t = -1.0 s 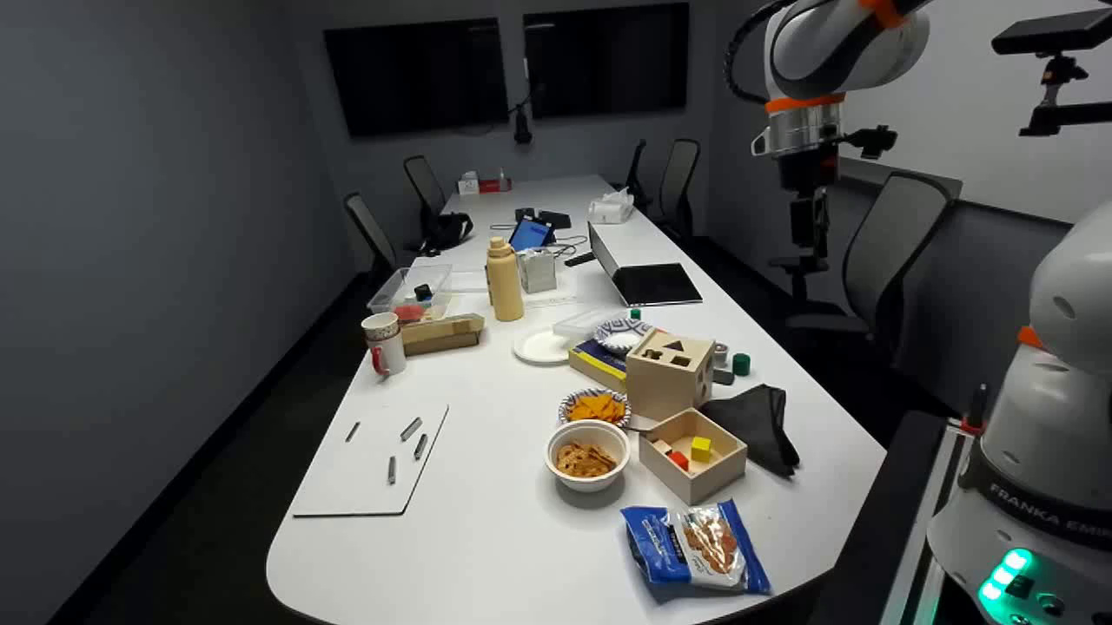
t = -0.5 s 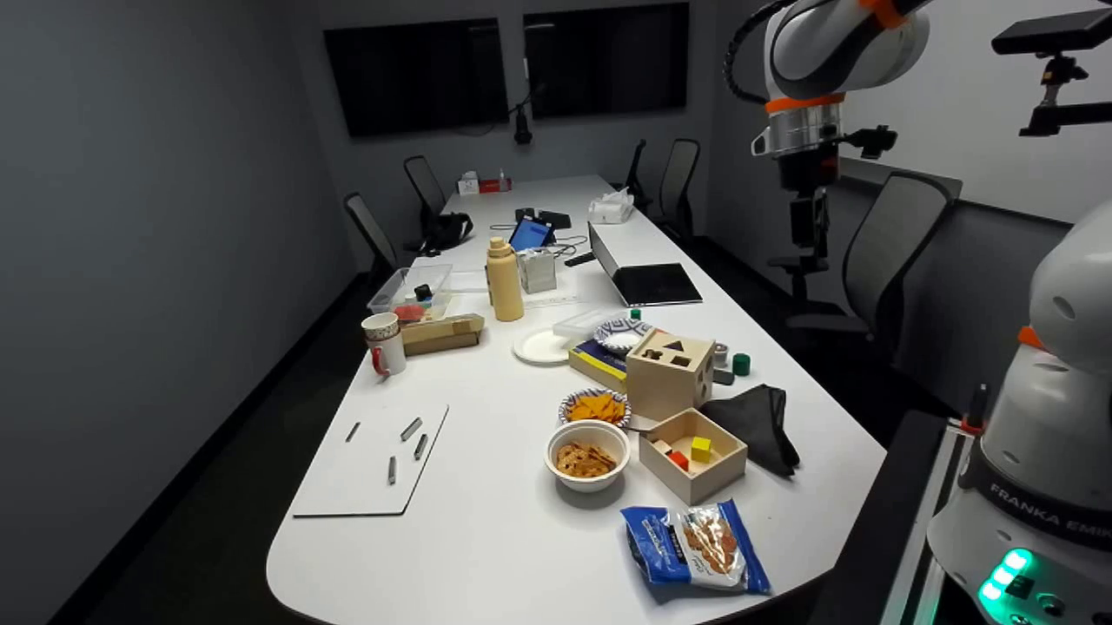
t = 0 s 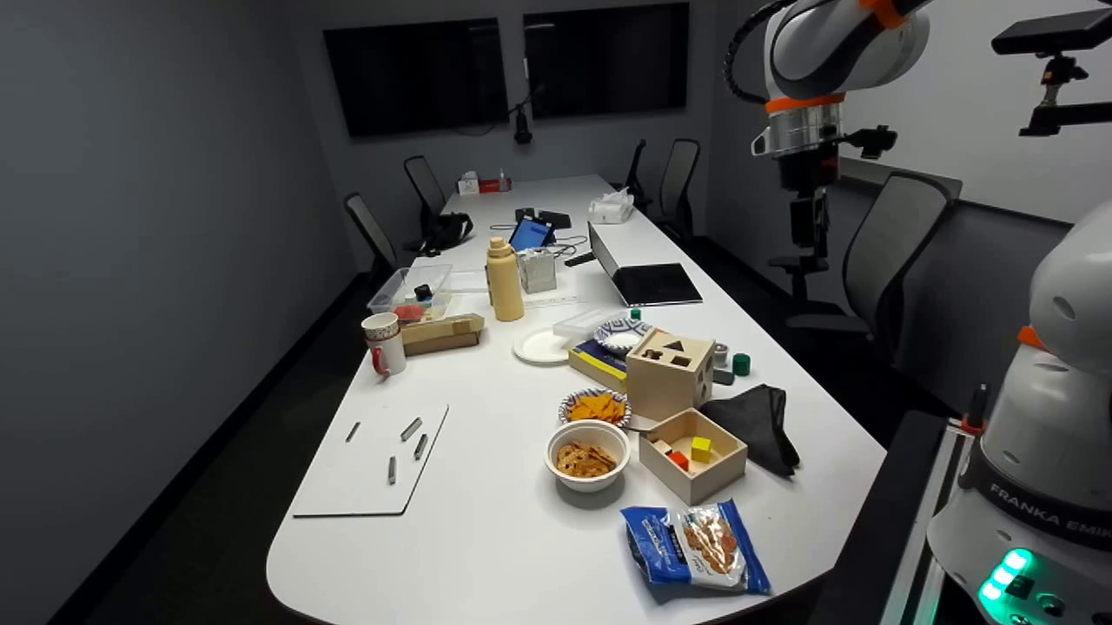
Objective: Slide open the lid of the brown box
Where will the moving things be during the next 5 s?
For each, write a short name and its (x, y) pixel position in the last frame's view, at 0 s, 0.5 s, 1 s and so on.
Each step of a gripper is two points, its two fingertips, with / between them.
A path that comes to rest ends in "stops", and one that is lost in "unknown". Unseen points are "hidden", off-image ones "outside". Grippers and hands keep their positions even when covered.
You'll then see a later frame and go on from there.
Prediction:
gripper: (819, 258)/(811, 271) (818, 258)/(807, 272) (773, 264)/(739, 281) (733, 288)/(688, 303) (747, 309)/(702, 330) (744, 321)/(701, 342) (717, 329)/(675, 344) (702, 334)/(662, 349) (701, 334)/(662, 349) (697, 338)/(658, 353) (694, 341)/(656, 355)

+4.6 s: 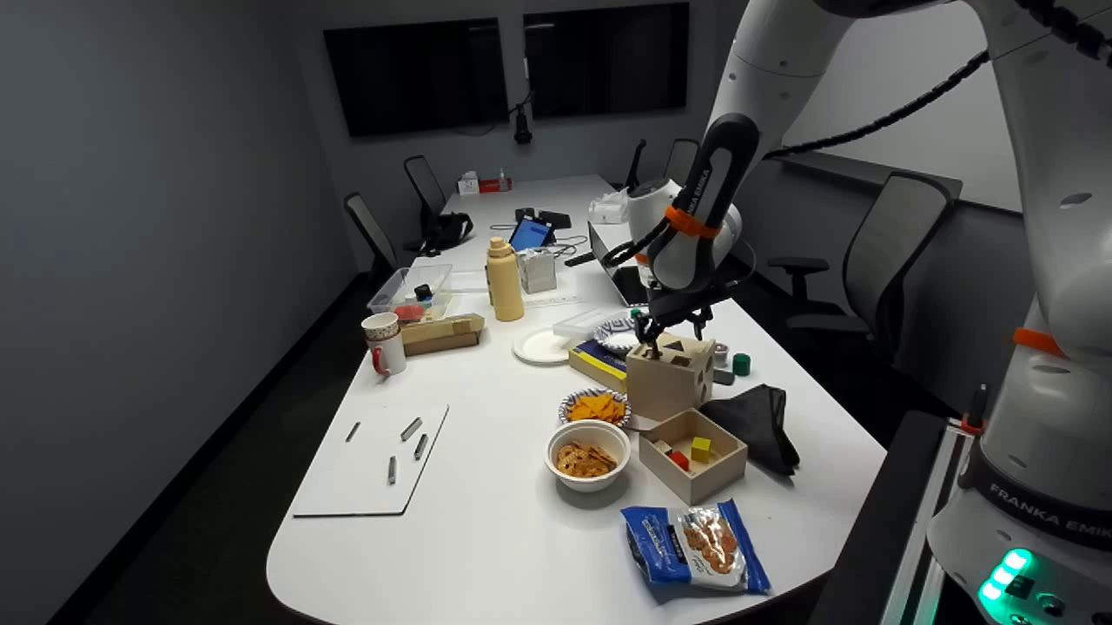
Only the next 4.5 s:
gripper: (696, 338)/(657, 353) (694, 342)/(655, 356) (697, 341)/(659, 356) (701, 337)/(663, 352) (702, 333)/(665, 348) (703, 327)/(667, 343) (704, 326)/(669, 342) (703, 323)/(667, 338) (698, 316)/(662, 331) (682, 301)/(645, 317)

